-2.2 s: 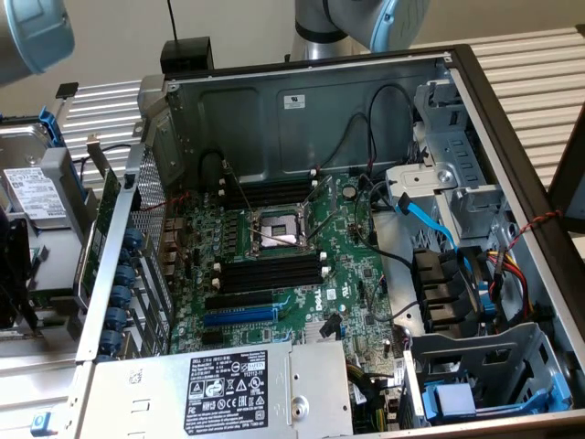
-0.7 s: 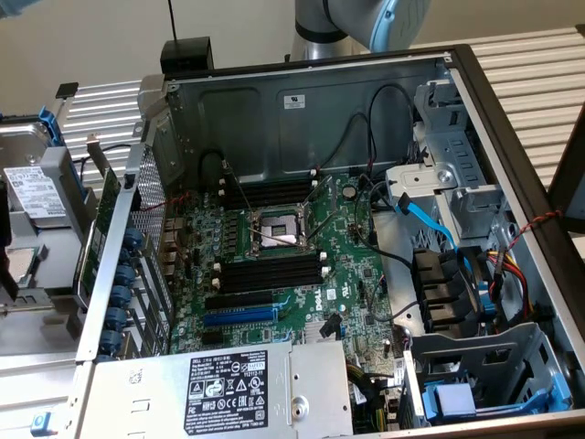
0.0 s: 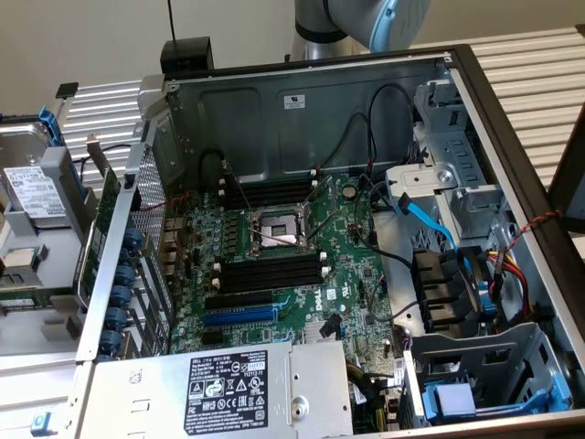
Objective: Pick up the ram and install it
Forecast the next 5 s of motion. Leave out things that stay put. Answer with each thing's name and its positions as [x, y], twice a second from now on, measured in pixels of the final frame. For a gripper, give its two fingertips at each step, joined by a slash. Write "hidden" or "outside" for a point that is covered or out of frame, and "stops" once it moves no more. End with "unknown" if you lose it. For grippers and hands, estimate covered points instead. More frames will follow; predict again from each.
green RAM stick: [0, 276] [0, 258] [1, 240] [2, 222] [4, 203] [6, 184] [11, 167] [28, 157] [47, 146] [69, 137] [92, 131]
black two-finger gripper: [0, 273]/[2, 268] outside outside outside outside outside [25, 166]/[27, 161] [43, 155]/[45, 150] [62, 144]/[64, 139] [85, 134]/[87, 130] [107, 129]/[109, 125]

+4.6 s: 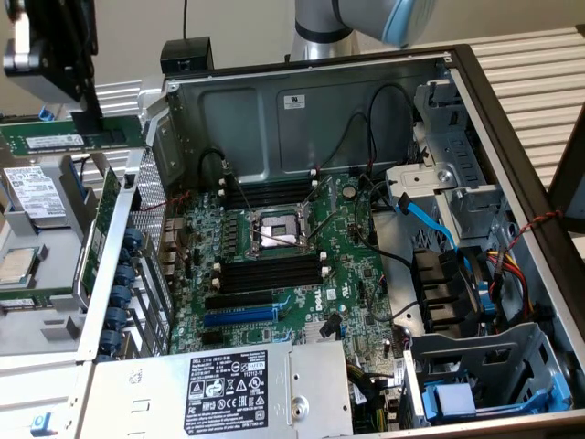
green RAM stick: [74, 135] [96, 130] [119, 126] [139, 123] [155, 120] [162, 118] [173, 115] [188, 111] [203, 107] [218, 103] [229, 100]
black two-finger gripper: [89, 134]/[90, 129] [112, 128]/[113, 124] [135, 124]/[136, 119] [155, 121]/[156, 116] [171, 118]/[172, 113] [179, 116]/[180, 111] [191, 113]/[192, 108] [206, 109]/[207, 104] [221, 105]/[221, 101] [235, 101]/[236, 97] [247, 98]/[248, 93]

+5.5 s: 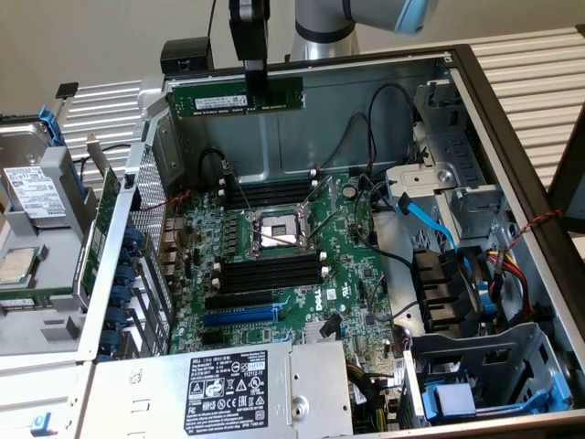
green RAM stick: [239, 97] [242, 96] [246, 95] [249, 94] [253, 93] [255, 98] [255, 106] [256, 115] [256, 124] [257, 133] [258, 143]
black two-finger gripper: [257, 95]/[257, 91] [260, 94]/[260, 89] [263, 93]/[263, 88] [266, 91]/[266, 87] [269, 90]/[269, 86] [271, 95]/[271, 90] [272, 104]/[272, 99] [272, 112]/[272, 108] [273, 121]/[273, 116] [274, 130]/[274, 126] [274, 141]/[274, 136]

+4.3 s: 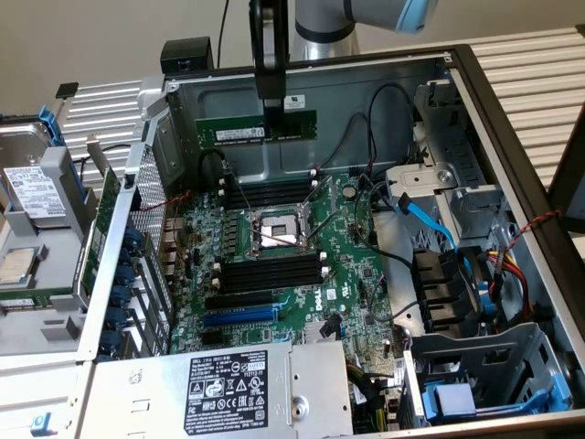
green RAM stick: [257, 129] [258, 139] [258, 149] [259, 160] [261, 170] [262, 179] [262, 188] [263, 197] [265, 205] [265, 211] [265, 214]
black two-finger gripper: [273, 126]/[273, 122] [274, 137]/[274, 132] [275, 147]/[275, 143] [276, 158]/[276, 153] [277, 167]/[277, 163] [278, 177]/[278, 172] [279, 186]/[279, 181] [280, 195]/[280, 190] [280, 203]/[280, 199] [281, 209]/[281, 204] [281, 212]/[281, 208]

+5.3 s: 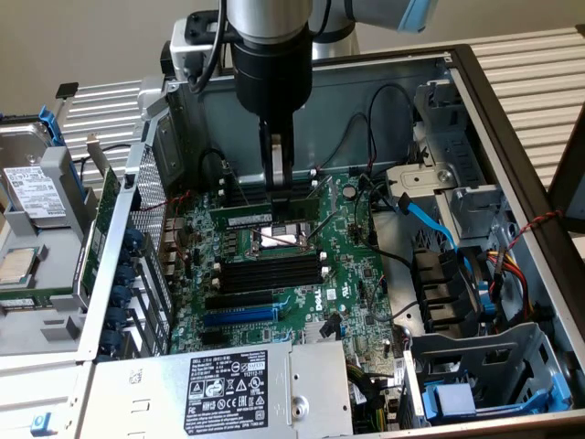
green RAM stick: [266, 215] [267, 219] [267, 224] [268, 231] [268, 238] [268, 244] [269, 250] [269, 255] [269, 259] [270, 262] [270, 264]
black two-finger gripper: [282, 213]/[282, 209] [282, 217]/[282, 213] [282, 222]/[282, 218] [283, 229]/[283, 225] [283, 236]/[283, 231] [284, 242]/[284, 238] [284, 249]/[284, 244] [285, 253]/[285, 249] [285, 257]/[285, 252] [285, 260]/[285, 256] [285, 262]/[285, 257]

